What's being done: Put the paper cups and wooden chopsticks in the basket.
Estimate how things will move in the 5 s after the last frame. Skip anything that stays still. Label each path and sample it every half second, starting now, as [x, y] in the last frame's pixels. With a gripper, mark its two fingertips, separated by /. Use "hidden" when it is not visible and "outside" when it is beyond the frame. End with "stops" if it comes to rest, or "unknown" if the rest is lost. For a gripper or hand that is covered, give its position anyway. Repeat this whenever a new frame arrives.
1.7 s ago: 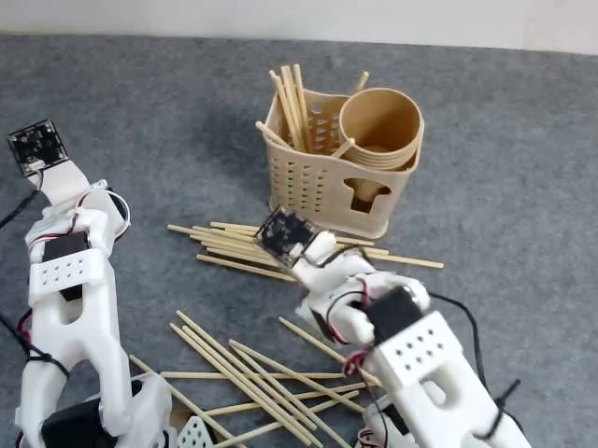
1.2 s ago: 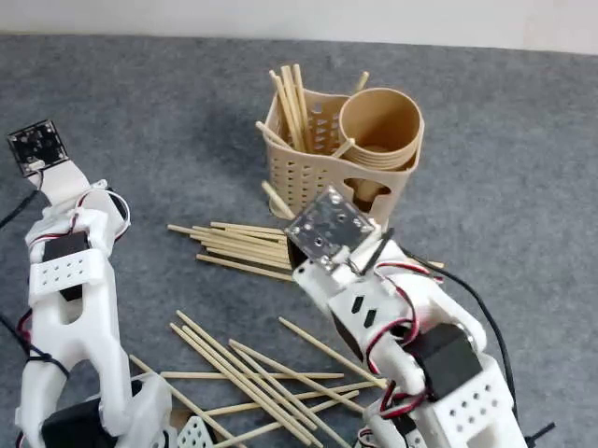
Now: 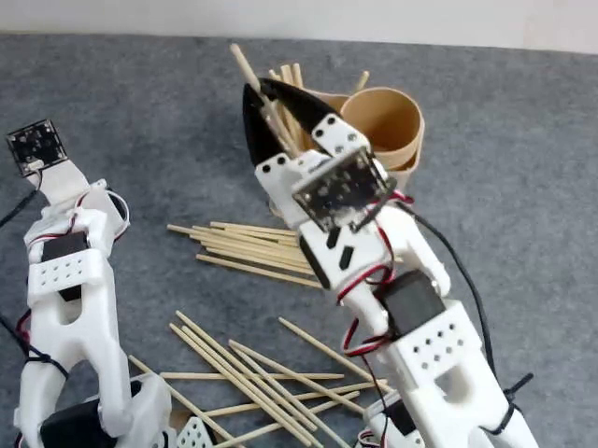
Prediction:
wooden chopstick: [283, 133] [299, 117] [309, 110] [299, 132] stops
wooden chopstick: [349, 364] [349, 364] [349, 364] [349, 364] [349, 364] [349, 364] [349, 364] [349, 364] [351, 357] [349, 336] [345, 307]
right gripper: [248, 85]/[261, 79] [275, 75]/[292, 70] [301, 72]/[322, 67] [312, 121]/[341, 111] [295, 232]/[322, 220] [285, 300]/[311, 286] [300, 340]/[317, 323] [306, 342]/[313, 332] [303, 329]/[309, 321] [299, 301]/[307, 294] [295, 264]/[305, 258]

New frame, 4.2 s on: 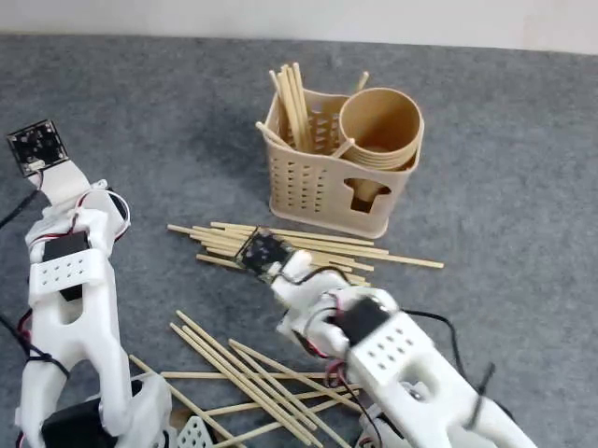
wooden chopstick: [351, 353] [347, 324] [343, 296] [336, 259] [329, 219] [315, 127] [309, 75] hidden [316, 170] stops
right gripper: [301, 323]/[307, 315] [297, 286]/[306, 279] [293, 249]/[305, 243] [294, 205]/[309, 199] [296, 159]/[314, 152] [281, 60]/[297, 56] [284, 13]/[299, 9] [285, 54]/[309, 44] [257, 203]/[280, 191] [261, 319]/[279, 303] [276, 371]/[287, 353]

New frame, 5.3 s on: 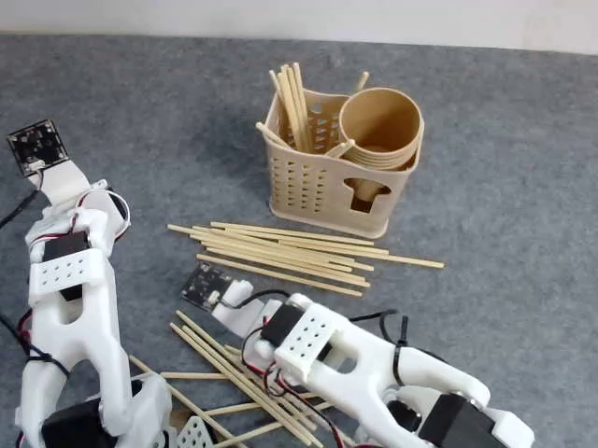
wooden chopstick: [303, 383] [302, 385] [303, 382] [305, 386] [308, 389] [312, 388] [316, 387] [320, 382] [323, 364] [325, 349] [324, 341]
wooden chopstick: [194, 408] [194, 408] [194, 408] [207, 412] [215, 414] stops
right gripper: [278, 380]/[288, 364] [278, 379]/[285, 369] [273, 373]/[279, 363] [278, 380]/[284, 368] [281, 383]/[288, 371] [284, 379]/[290, 370] [286, 376]/[292, 369] [286, 369]/[291, 362] [289, 354]/[294, 346] [288, 334]/[293, 327] [280, 314]/[286, 307]

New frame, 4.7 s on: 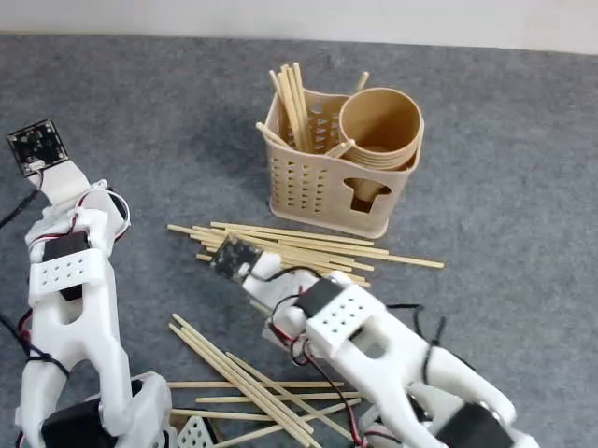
wooden chopstick: [325, 346] [323, 338] [309, 307] [303, 289] [307, 268] [313, 220] [306, 114] [309, 109] [309, 127] stops
right gripper: [285, 326]/[291, 319] [277, 306]/[283, 300] [266, 276]/[274, 269] [259, 254]/[269, 247] [262, 227]/[275, 221] [277, 164]/[293, 158] [279, 64]/[293, 57] [286, 53]/[302, 46] [290, 86]/[309, 74] [282, 170]/[301, 157] [257, 281]/[276, 269]

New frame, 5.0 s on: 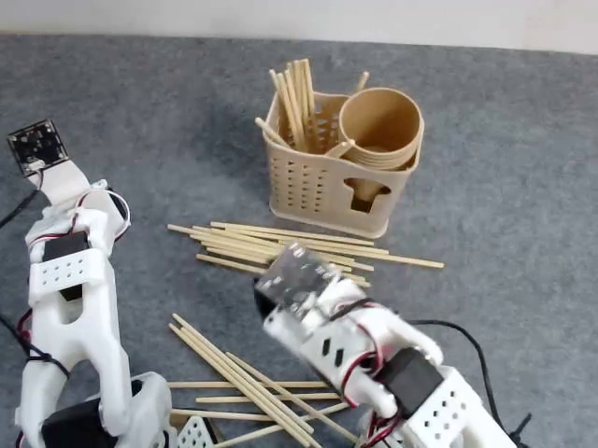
wooden chopstick: [250, 388] [250, 388] [250, 388] [251, 388] [258, 380] [266, 368] [269, 343] [276, 294] [285, 262] [290, 279] [296, 295]
wooden chopstick: [243, 373] [243, 373] [243, 373] [243, 373] [249, 365] [255, 356] stops
right gripper: [257, 281]/[276, 269] [234, 375]/[245, 355] [238, 398]/[248, 375] [250, 399]/[257, 378] [259, 387]/[265, 376] [267, 373]/[272, 366] [269, 349]/[275, 341] [276, 302]/[283, 294] [287, 274]/[295, 268] [287, 285]/[296, 278] [288, 295]/[296, 288]

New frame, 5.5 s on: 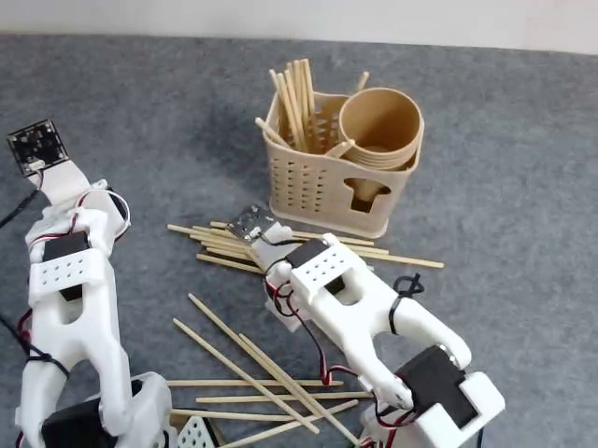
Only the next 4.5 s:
wooden chopstick: [301, 312] [295, 296] [293, 256] [299, 195] [305, 134] [306, 119] [307, 131] stops
right gripper: [289, 305]/[296, 299] [283, 288]/[290, 282] [278, 251]/[290, 244] [285, 183]/[298, 177] [292, 114]/[306, 110] [290, 99]/[314, 89] [273, 186]/[303, 169] [241, 312]/[266, 294] [254, 353]/[274, 333] [262, 371]/[278, 347]

